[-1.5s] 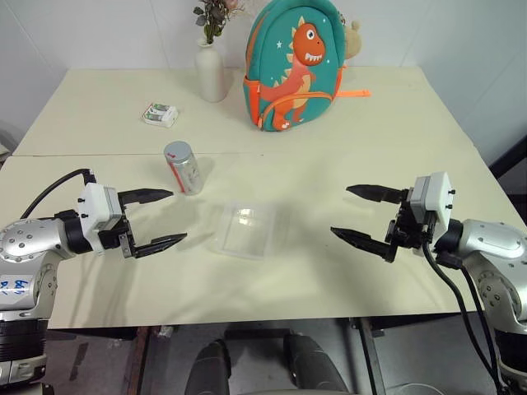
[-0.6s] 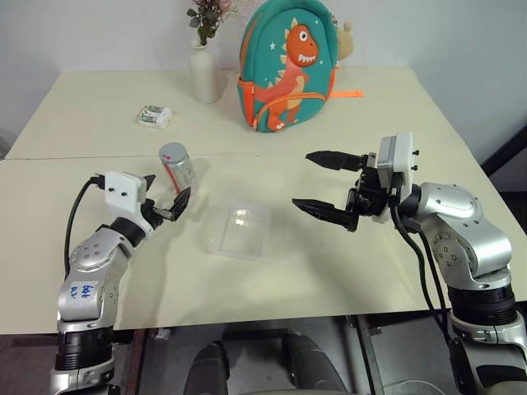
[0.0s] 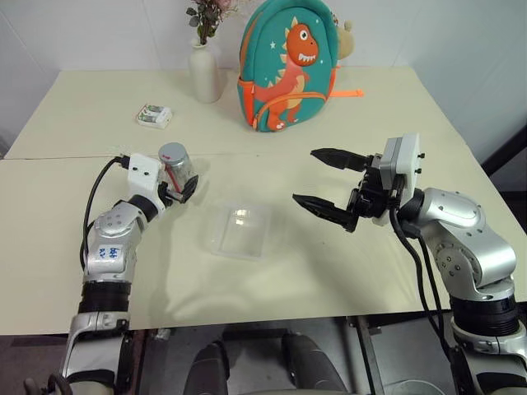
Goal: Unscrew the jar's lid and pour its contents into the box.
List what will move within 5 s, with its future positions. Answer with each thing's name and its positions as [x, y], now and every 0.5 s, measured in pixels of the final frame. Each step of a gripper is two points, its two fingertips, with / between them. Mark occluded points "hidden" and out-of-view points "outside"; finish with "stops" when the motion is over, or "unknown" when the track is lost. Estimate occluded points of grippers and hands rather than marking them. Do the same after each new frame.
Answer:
silver jar with red stripe: [179, 171] [202, 175] [225, 178] [237, 182] [237, 182] [239, 181] [239, 182] [246, 195] [250, 204] [235, 196] [245, 195]
gray lid with red mark: [173, 153] [198, 155] [222, 157] [236, 160] [236, 160] [237, 160] [238, 161] [245, 174] [250, 182] [234, 174] [243, 173]
left gripper: [161, 165]/[198, 174] [194, 166]/[219, 180] [227, 167]/[240, 186] [242, 169]/[251, 189] [242, 169]/[251, 189] [245, 167]/[254, 188] [245, 168]/[254, 189] [256, 180]/[262, 205] [262, 188]/[267, 215] [248, 179]/[254, 205] [256, 179]/[263, 205]
right gripper: [310, 152]/[292, 195] [278, 145]/[256, 184] [246, 138]/[220, 173] [231, 139]/[202, 170] [227, 137]/[200, 168] [242, 135]/[217, 166] [235, 143]/[215, 171] [235, 158]/[228, 189] [235, 167]/[239, 201] [256, 144]/[253, 186] [228, 147]/[219, 188]

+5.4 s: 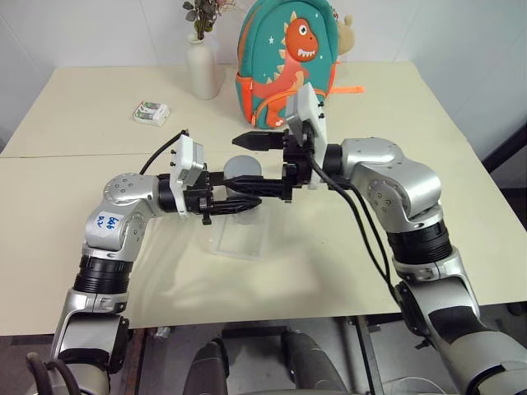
right gripper: [231, 142]/[222, 183] [280, 134]/[271, 170] [232, 148]/[221, 187] [247, 145]/[237, 183] [285, 141]/[273, 174] [244, 146]/[233, 183] [230, 145]/[216, 182] [245, 144]/[234, 180] [268, 138]/[257, 172] [247, 142]/[240, 179] [234, 151]/[226, 188]

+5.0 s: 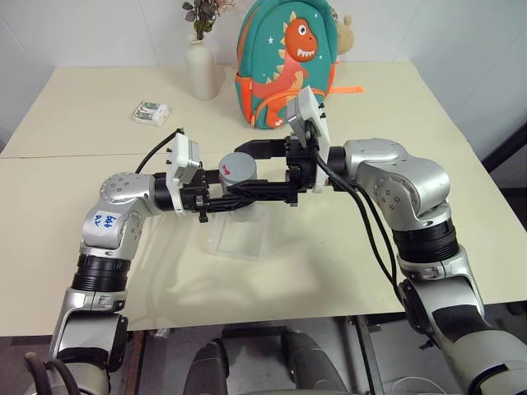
silver jar with red stripe: [240, 190] [233, 184] [227, 177] [219, 171] [205, 174] [190, 177] [182, 150] [207, 147] [215, 145] [155, 155] [119, 168]
gray lid with red mark: [238, 168] [265, 182] [292, 196] [305, 219] [307, 224] [309, 229] stops
small brown capsule: hidden hidden hidden hidden hidden hidden hidden [246, 233] [246, 242] stops
left gripper: [250, 174]/[258, 198] [245, 169]/[252, 192] [239, 164]/[247, 186] [231, 158]/[240, 180] [215, 160]/[225, 181] [198, 162]/[210, 182] [194, 132]/[195, 149] [216, 140]/[225, 144] [220, 145]/[234, 136] [145, 149]/[169, 145] [98, 162]/[133, 166]
right gripper: [234, 151]/[226, 188] [262, 168]/[253, 198] [290, 185]/[280, 207] [305, 205]/[296, 225] [318, 185]/[308, 217] [332, 165]/[320, 208] [327, 163]/[314, 204] [321, 155]/[304, 191] [320, 147]/[300, 180] [319, 148]/[299, 180] [317, 150]/[299, 184]

